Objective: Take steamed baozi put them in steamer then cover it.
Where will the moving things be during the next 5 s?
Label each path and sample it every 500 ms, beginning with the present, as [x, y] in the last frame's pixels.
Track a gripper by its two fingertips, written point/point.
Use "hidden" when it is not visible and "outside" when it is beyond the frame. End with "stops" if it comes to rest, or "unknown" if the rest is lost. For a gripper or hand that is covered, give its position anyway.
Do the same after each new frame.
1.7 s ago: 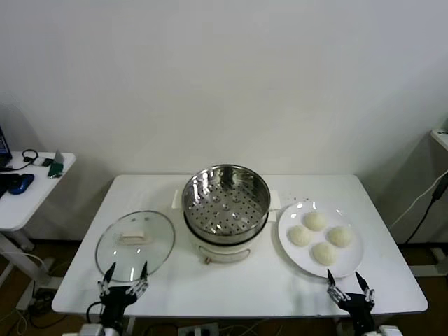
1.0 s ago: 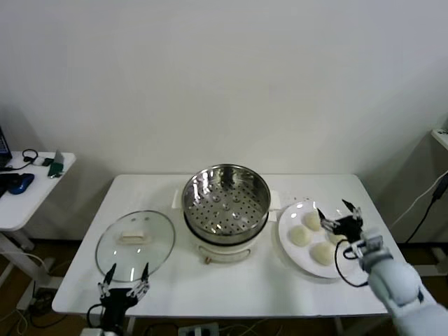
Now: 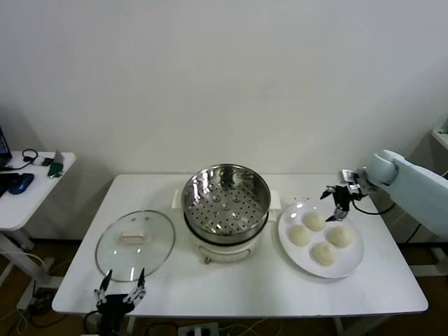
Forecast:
white baozi: [315, 220] [314, 220] [314, 220] [305, 208] [285, 178] [260, 167] [230, 185] [228, 187] stops
robot's left gripper: [111, 270]/[142, 269] [111, 272]/[141, 270] [111, 274]/[142, 272] [112, 276]/[143, 274] [112, 276]/[142, 273] [110, 276]/[141, 274] [109, 279]/[140, 276] [109, 280]/[140, 277] [113, 280]/[143, 277] [112, 277]/[143, 275] [109, 280]/[140, 276]
robot's right gripper: [322, 202]/[327, 224] [317, 207]/[322, 228] [314, 211]/[319, 228] [313, 205]/[319, 221] [284, 158]/[296, 173] [233, 167]/[252, 177] [221, 185]/[239, 191] [217, 184]/[238, 190] [231, 162]/[255, 173] [303, 176]/[318, 198] [312, 215]/[321, 239]

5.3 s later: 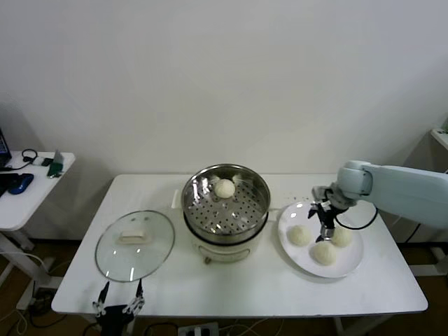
white baozi: [300, 235] [300, 235] [300, 231] [282, 178] [233, 178] [213, 193] [204, 205] stops
robot's right gripper: [307, 220]/[313, 243] [299, 225]/[303, 244] [302, 213]/[306, 228] [273, 160]/[278, 176] [219, 176]/[225, 192] [205, 195]/[211, 211] [203, 188]/[212, 210] [264, 176]/[275, 199] [317, 219]/[329, 245] [327, 235]/[336, 260] [324, 241]/[331, 264]

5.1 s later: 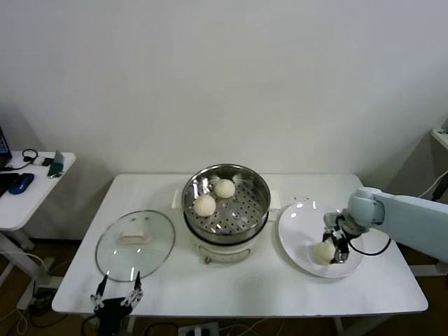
white baozi: [325, 253] [322, 238] [296, 198] [256, 189] [232, 213] [226, 222] stops
white baozi: hidden [340, 236] [340, 236] [340, 236] [340, 236] [340, 236] [340, 236] [340, 236] [340, 235] [340, 235] [334, 220]
robot's right gripper: [324, 241]/[331, 263] [320, 230]/[328, 251] [288, 171]/[303, 190] [237, 185]/[260, 196] [220, 216]/[243, 220] [213, 216]/[239, 221] [254, 171]/[279, 185] [330, 194]/[345, 217] [343, 218]/[353, 241] [338, 223]/[346, 246] [335, 217]/[341, 234]

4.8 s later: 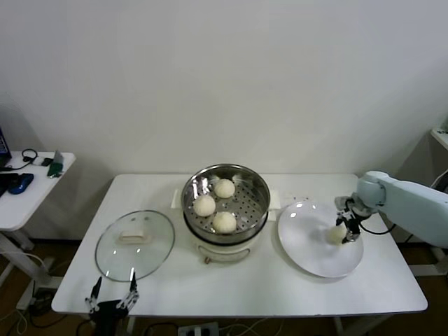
white baozi: [339, 234] [323, 190] [259, 166] [246, 195] [246, 205] stops
robot's left gripper: [101, 277]/[133, 272] [102, 274]/[135, 270] [103, 273]/[135, 269] [100, 273]/[133, 269] [100, 271]/[133, 266] [93, 259]/[127, 256] [101, 247]/[134, 246] [106, 238]/[139, 239] [93, 233]/[126, 239] [104, 235]/[121, 247] [120, 233]/[129, 247]
robot's right gripper: [337, 225]/[344, 242] [316, 173]/[322, 190] [255, 162]/[262, 180] [246, 189]/[254, 207] [244, 190]/[253, 213] [236, 142]/[235, 168] [289, 112]/[270, 130] [339, 149]/[315, 158] [354, 225]/[329, 228] [350, 250]/[325, 251] [347, 261]/[321, 262]

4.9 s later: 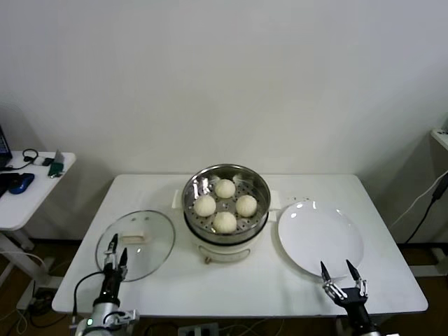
glass lid with white handle: [135, 246] [135, 246] [134, 244] [133, 242] [130, 237] [124, 216] [137, 195] [188, 192] [229, 195] [228, 196] [227, 198]
robot's left gripper: [118, 235]/[128, 249] [126, 224]/[133, 238] [128, 218]/[135, 233] [130, 222]/[133, 229] [130, 223]/[130, 225] [118, 201]/[119, 203] [128, 175]/[129, 176] [183, 171]/[184, 172] [226, 172]/[226, 174] [232, 176]/[232, 177] [229, 179]/[229, 180]

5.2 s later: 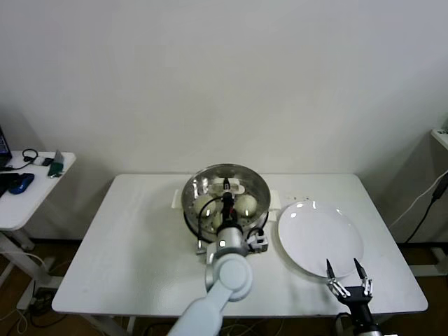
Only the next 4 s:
robot's left gripper: [227, 179]/[227, 181] [227, 180]/[227, 181] [226, 179]/[226, 181] [225, 175]/[225, 180] [220, 169]/[223, 186] [202, 166]/[213, 186] [138, 186]/[166, 198] [130, 222]/[159, 225] [130, 245]/[158, 245]
robot's right gripper: [355, 258]/[327, 258] [353, 256]/[326, 257] [353, 256]/[325, 257] [352, 256]/[325, 256] [351, 255]/[323, 256] [351, 253]/[323, 253] [354, 249]/[326, 248] stops

